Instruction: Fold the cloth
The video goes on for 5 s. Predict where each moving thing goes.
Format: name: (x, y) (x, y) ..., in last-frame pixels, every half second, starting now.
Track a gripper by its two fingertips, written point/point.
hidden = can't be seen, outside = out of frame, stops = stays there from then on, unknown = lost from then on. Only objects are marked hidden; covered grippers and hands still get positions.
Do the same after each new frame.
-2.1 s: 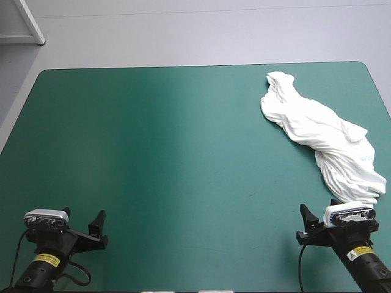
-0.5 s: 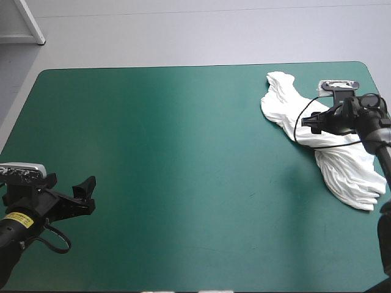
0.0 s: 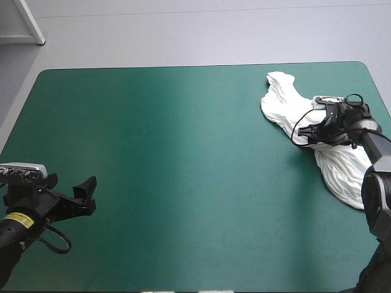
white T-shirt: (327, 139) (295, 131) (206, 168) (182, 182) (182, 182) (182, 182) (182, 182) (181, 181) (178, 180) (175, 180) (180, 156)
left gripper: (55, 174)/(94, 177) (53, 170)/(93, 172) (50, 166)/(91, 169) (48, 166)/(89, 171) (50, 175)/(90, 179) (62, 175)/(98, 178) (102, 166)/(121, 166) (112, 164)/(116, 165) (110, 163)/(114, 165) (108, 163)/(112, 164) (75, 118)/(80, 119)
right gripper: (316, 136)/(324, 136) (284, 133)/(288, 131) (198, 179)/(201, 176) (166, 188)/(178, 173) (206, 170)/(228, 149) (267, 219)/(297, 207) (274, 243)/(304, 229) (276, 236)/(303, 224) (263, 225)/(280, 217) (250, 213)/(257, 210) (284, 158)/(289, 156)

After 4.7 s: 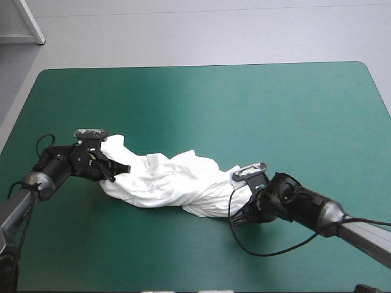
white T-shirt: (174, 180) (183, 144) (168, 133) (157, 124) (164, 134) (170, 142) stops
left gripper: (108, 163)/(111, 164) (60, 96)/(65, 98) outside outside (61, 63)/(66, 64) (114, 86)/(118, 87) (87, 78)/(111, 81) (80, 100)/(104, 101) (82, 117)/(103, 117) (94, 123)/(111, 120) (98, 123)/(111, 121)
right gripper: (246, 209)/(249, 207) (302, 134)/(308, 132) outside outside (265, 54)/(270, 52) (252, 87)/(256, 86) (248, 91)/(271, 88) (224, 155)/(245, 146) (206, 206)/(225, 192) (199, 217)/(216, 204) (190, 215)/(203, 205)

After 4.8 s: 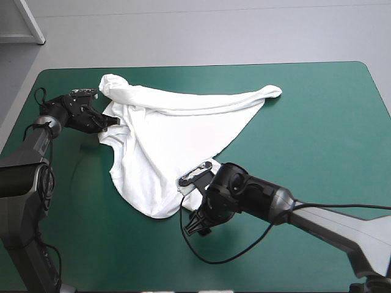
white T-shirt: (170, 141) (171, 141) (171, 140) (180, 117) (189, 93) (186, 86) (155, 122) (160, 128) (168, 130) (170, 143) (170, 146)
left gripper: (96, 123)/(112, 120) (101, 124)/(110, 123) (106, 125)/(109, 126) outside outside outside outside (34, 20)/(40, 21) (54, 36)/(66, 37) (59, 51)/(81, 51) (53, 113)/(80, 113)
right gripper: (192, 217)/(207, 205) (187, 211)/(196, 204) (183, 205)/(186, 203) outside outside outside (327, 5)/(334, 3) (267, 30)/(272, 29) (256, 42)/(268, 39) (247, 48)/(270, 43) (255, 101)/(280, 95)

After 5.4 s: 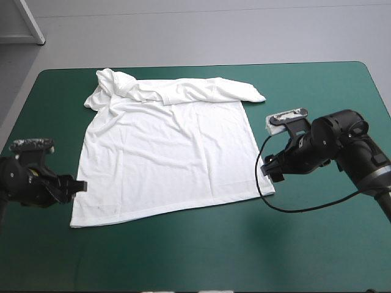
white T-shirt: (170, 146) (170, 146) (170, 146) (170, 145) (169, 141) (168, 136) (177, 122) (186, 108) (180, 124) (179, 65) (197, 40)
left gripper: (44, 185)/(75, 184) (61, 203)/(84, 199) (73, 209)/(85, 206) (78, 205)/(82, 204) (76, 192)/(79, 192) (73, 181)/(77, 180) outside outside outside outside outside
right gripper: (268, 165)/(291, 156) (269, 185)/(290, 177) (269, 190)/(284, 183) (266, 183)/(275, 178) (259, 170)/(265, 167) (253, 159)/(257, 157) outside outside outside outside outside

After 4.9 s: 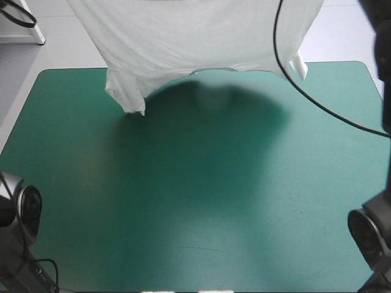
white T-shirt: (195, 27) (202, 74) (207, 111) (206, 151) (204, 173) (204, 176) (203, 179) (203, 179) (203, 179) (203, 179) (201, 173)
left gripper: outside (122, 93)/(125, 95) (113, 123)/(117, 124) (93, 200)/(97, 202) (86, 218)/(94, 220) (92, 183)/(105, 188) (100, 149)/(118, 154) (113, 140)/(129, 144) (117, 140)/(123, 143) (119, 141)/(123, 143) (114, 119)/(118, 120)
right gripper: outside (266, 100)/(270, 99) (284, 138)/(287, 137) (303, 220)/(307, 219) (303, 252)/(313, 250) (297, 241)/(315, 239) (292, 233)/(317, 230) (293, 228)/(318, 225) (288, 185)/(311, 184) (274, 155)/(292, 153) (285, 136)/(294, 135)

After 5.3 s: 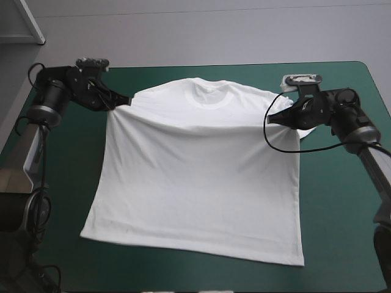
white T-shirt: (200, 170) (205, 97) (200, 73) (196, 61) (201, 102) (206, 144) (202, 168) (202, 173) stops
left gripper: (111, 106)/(115, 107) (73, 35)/(78, 37) (77, 24)/(82, 25) (83, 27)/(87, 28) (90, 96)/(94, 98) (97, 166)/(101, 167) (90, 199)/(98, 202) (75, 180)/(96, 182) (68, 163)/(91, 162) (85, 173)/(98, 174) (93, 175)/(100, 176)
right gripper: (292, 125)/(296, 124) (323, 50)/(328, 49) (310, 29)/(314, 28) (298, 25)/(303, 24) (301, 101)/(305, 100) (304, 177)/(307, 176) (296, 200)/(306, 198) (297, 186)/(319, 182) (303, 182)/(326, 177) stops

